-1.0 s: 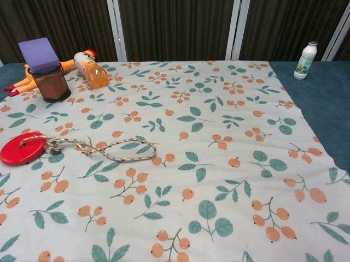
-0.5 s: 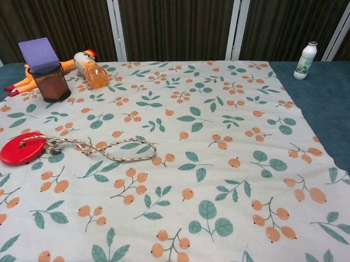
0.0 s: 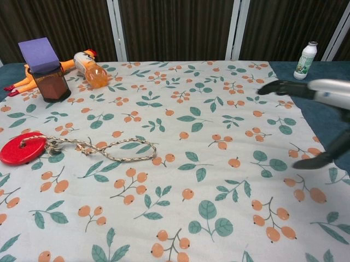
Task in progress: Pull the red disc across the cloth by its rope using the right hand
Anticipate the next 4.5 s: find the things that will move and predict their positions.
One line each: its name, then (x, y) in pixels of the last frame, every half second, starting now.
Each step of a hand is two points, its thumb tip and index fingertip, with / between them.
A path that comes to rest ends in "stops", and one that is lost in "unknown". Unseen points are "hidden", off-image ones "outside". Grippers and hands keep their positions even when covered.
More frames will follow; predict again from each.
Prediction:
red disc: (23, 148) (23, 148) (23, 148) (23, 148) (26, 149) (61, 150) (177, 150) (231, 147) stops
braided rope loop: (91, 148) (91, 148) (91, 148) (91, 148) (93, 147) (131, 140) (253, 130) (292, 128) (266, 120) (263, 156)
right robot hand: (294, 165)/(258, 92) (170, 162)/(155, 107) (139, 174)/(131, 122) (138, 176)/(131, 126) (141, 159)/(137, 124) (191, 126)/(191, 120) (322, 105)/(320, 100) outside (262, 88)/(261, 83) (304, 132)/(284, 73)

